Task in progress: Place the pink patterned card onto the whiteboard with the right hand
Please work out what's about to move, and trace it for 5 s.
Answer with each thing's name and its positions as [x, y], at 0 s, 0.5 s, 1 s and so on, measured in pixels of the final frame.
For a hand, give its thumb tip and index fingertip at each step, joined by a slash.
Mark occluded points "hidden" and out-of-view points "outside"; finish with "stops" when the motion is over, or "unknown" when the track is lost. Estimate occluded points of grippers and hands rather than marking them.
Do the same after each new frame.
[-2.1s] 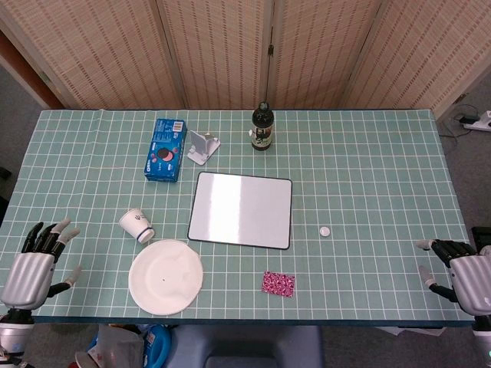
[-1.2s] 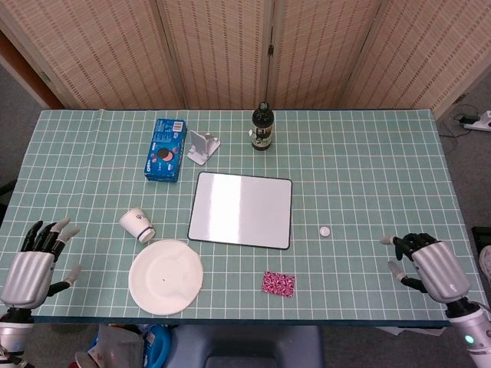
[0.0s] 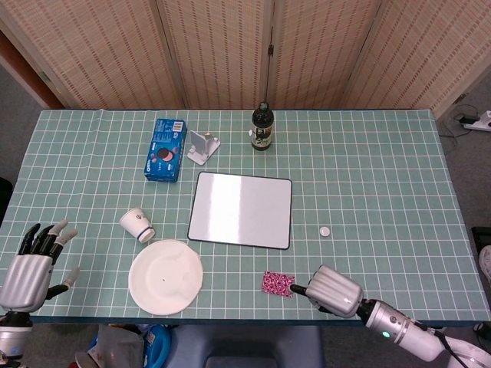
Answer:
pink patterned card: [278, 284] [278, 284] [278, 284] [283, 275] [289, 264] [293, 259] [293, 259] [294, 261] [296, 267] [298, 262] [300, 254]
right robot hand: [309, 297]/[291, 289] [298, 302]/[279, 295] [299, 299]/[283, 291] [305, 290]/[289, 279] [311, 278]/[296, 267] [311, 271]/[295, 259] [304, 268]/[286, 255] [305, 271]/[287, 260] [312, 282]/[297, 272] [318, 278]/[303, 268] [324, 267]/[309, 257]

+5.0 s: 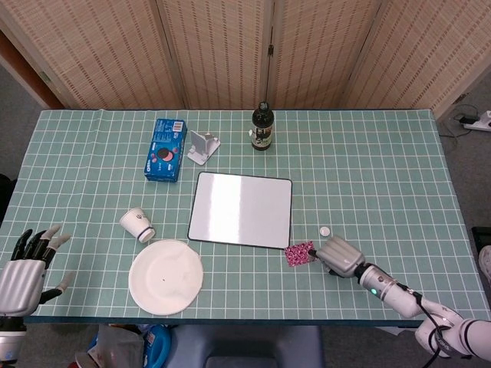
pink patterned card: [300, 254] [301, 251] [301, 251] [301, 251] [301, 251] [301, 252] [301, 254] [296, 249] [279, 232] [266, 222] [264, 226]
right robot hand: [324, 267]/[309, 257] [325, 255]/[309, 238] [318, 258]/[301, 237] [315, 259]/[299, 236] [315, 259]/[299, 237] [314, 258]/[300, 237] [314, 259]/[300, 238] [311, 253]/[298, 233] [294, 235]/[281, 217] [284, 225]/[270, 206] [294, 223]/[281, 204]

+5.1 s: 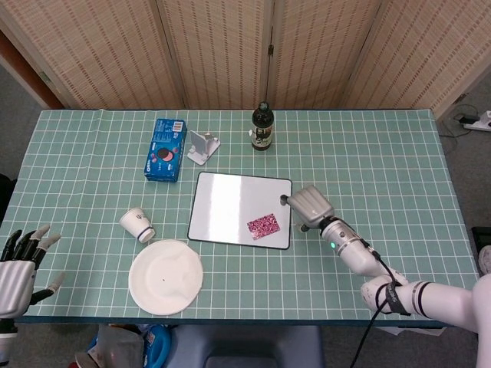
round white magnet: hidden hidden [325, 232] [325, 232] [325, 231] [315, 228] [291, 222] [274, 224] [269, 227] stops
right robot hand: [296, 223]/[283, 203] [322, 236]/[309, 216] [332, 241]/[321, 223] [330, 238]/[320, 223] [328, 238]/[320, 224] [318, 234]/[309, 221] [295, 228]/[285, 215] [278, 231]/[269, 218] [273, 233]/[262, 219] [285, 224]/[273, 205] [329, 213]/[319, 192]

